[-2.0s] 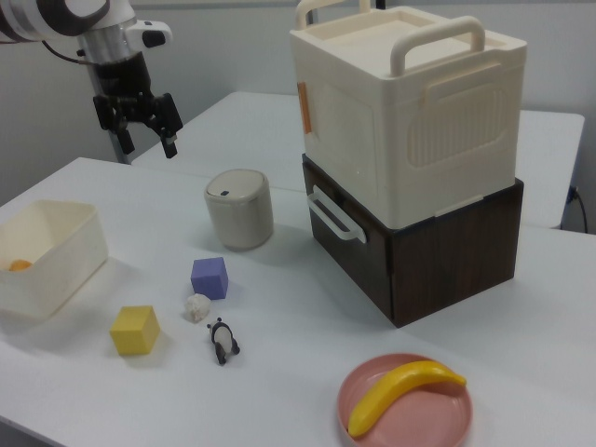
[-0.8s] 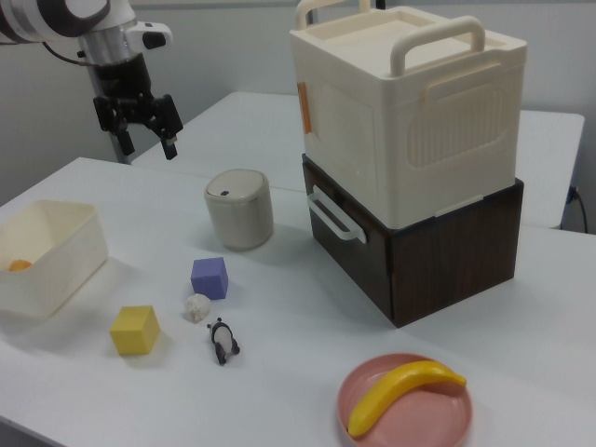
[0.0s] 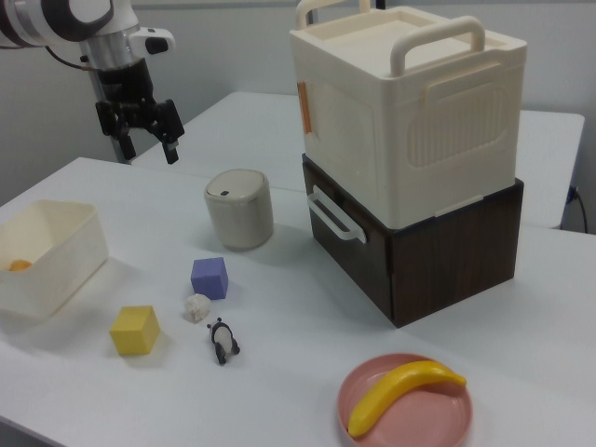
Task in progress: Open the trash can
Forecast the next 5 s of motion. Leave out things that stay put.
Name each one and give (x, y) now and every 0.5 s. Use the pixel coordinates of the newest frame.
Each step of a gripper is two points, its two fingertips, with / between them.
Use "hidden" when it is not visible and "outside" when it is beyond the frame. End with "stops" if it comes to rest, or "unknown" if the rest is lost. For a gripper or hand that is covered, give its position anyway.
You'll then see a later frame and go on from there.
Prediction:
gripper: (175, 162)/(136, 159) (175, 162)/(136, 159) (175, 162)/(136, 160) (164, 167)/(145, 165) (160, 162)/(159, 162) (206, 159)/(206, 159) (225, 168)/(224, 168) (239, 182)/(239, 183) (237, 184)/(236, 184) (229, 182)/(229, 182) (228, 186)/(228, 187)

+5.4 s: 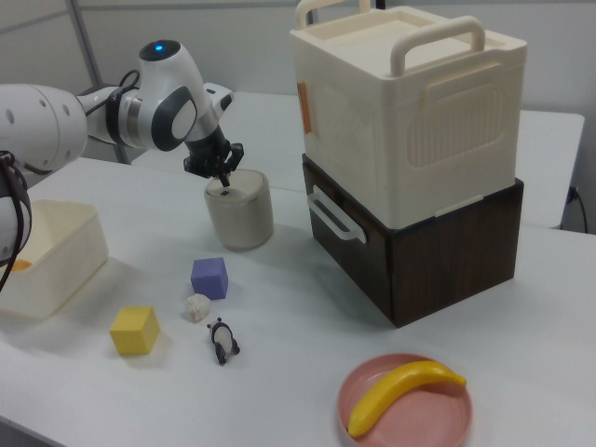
small white trash can: (239, 210) (239, 210) (239, 210) (239, 207) (239, 205) (239, 202) (239, 197) stops
gripper: (230, 184)/(229, 184) (231, 188)/(230, 189) (231, 189)/(231, 189) (229, 188)/(228, 188) (226, 170)/(225, 170) (220, 142)/(219, 142) (185, 130)/(185, 130) (171, 141)/(170, 141) (150, 154)/(150, 154) (162, 148)/(150, 146) (184, 142)/(145, 139)

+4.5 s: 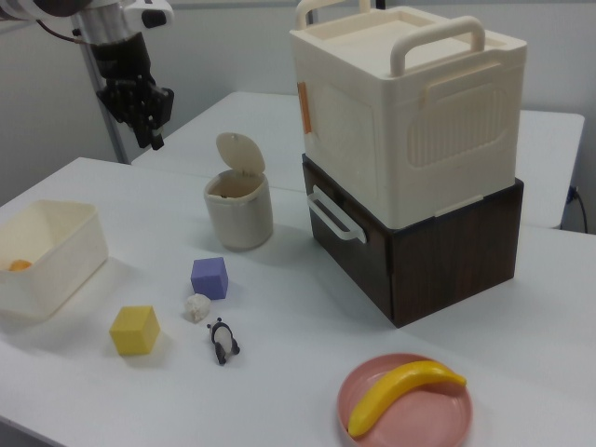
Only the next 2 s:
gripper: (161, 148)/(151, 147) (183, 142)/(145, 140) (188, 141)/(148, 139) stops

